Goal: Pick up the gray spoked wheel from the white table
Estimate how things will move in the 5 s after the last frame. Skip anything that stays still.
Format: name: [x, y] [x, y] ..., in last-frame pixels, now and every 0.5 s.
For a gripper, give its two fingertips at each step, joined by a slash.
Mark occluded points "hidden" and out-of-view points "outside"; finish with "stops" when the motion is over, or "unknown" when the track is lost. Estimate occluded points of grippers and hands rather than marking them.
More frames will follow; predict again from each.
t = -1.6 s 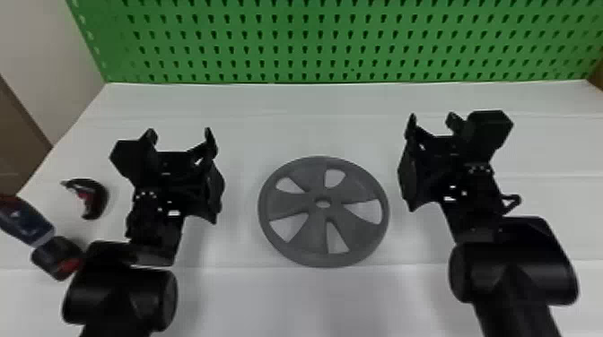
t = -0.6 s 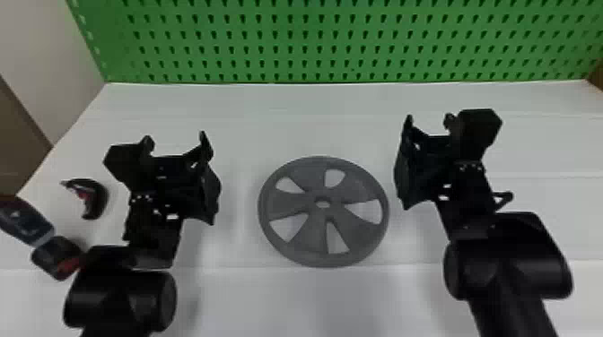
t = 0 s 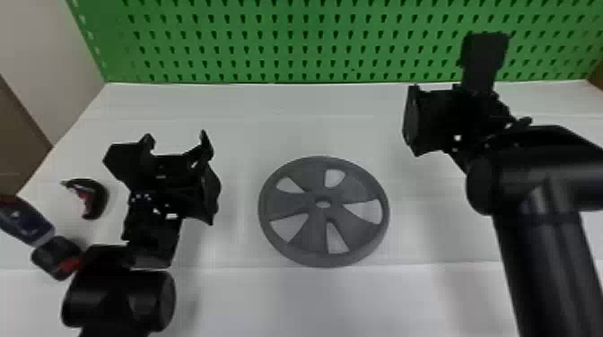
robot's right gripper: [418, 89]/[452, 88] [415, 115]/[446, 115] [414, 154]/[443, 153] [408, 178]/[436, 178] [418, 187]/[447, 186] [419, 189]/[448, 187] [406, 190]/[434, 185] [386, 192]/[412, 183] [375, 205]/[399, 194] [374, 204]/[399, 194] [378, 208]/[403, 198]

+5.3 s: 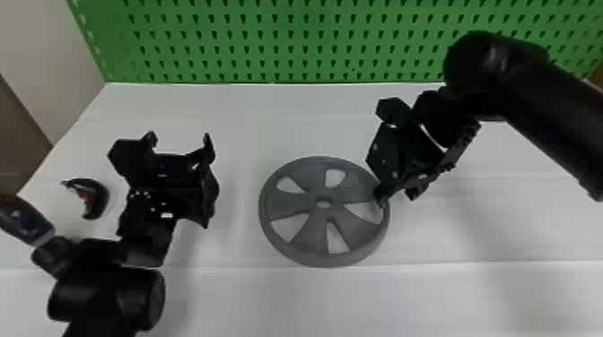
robot's right gripper: [381, 208]/[407, 200] [380, 198]/[408, 194] [377, 193]/[407, 194] [375, 190]/[405, 193] [375, 191]/[405, 193] [369, 197]/[399, 202] [369, 206]/[398, 211] [366, 208]/[395, 213] [368, 212]/[396, 215] [377, 215]/[389, 216] [381, 216]/[385, 216]

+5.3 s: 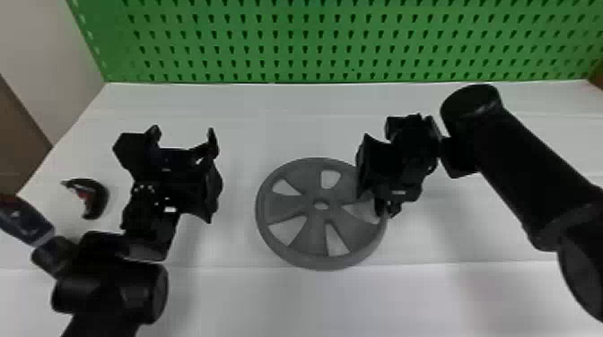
gray spoked wheel: [321, 213] [323, 205] [329, 195] [334, 182] [337, 176] [340, 124] [338, 100] [342, 96] [347, 98] [352, 101] [354, 103]
robot's left gripper: [165, 129]/[215, 132] [164, 130]/[215, 133] [164, 131]/[215, 134] [164, 131]/[214, 134] [163, 131]/[214, 134] [160, 132]/[210, 135] [156, 129]/[207, 131] [153, 122]/[205, 124] [157, 121]/[208, 122] [163, 125]/[214, 126] [163, 125]/[214, 126]
robot's right gripper: [382, 216]/[386, 216] [384, 209]/[388, 209] [395, 197]/[399, 197] [397, 183]/[401, 184] [400, 177]/[404, 177] [403, 136]/[407, 137] [399, 114]/[403, 114] [407, 97]/[411, 97] [417, 96]/[421, 96] [419, 108]/[423, 108] [423, 108]/[428, 108]

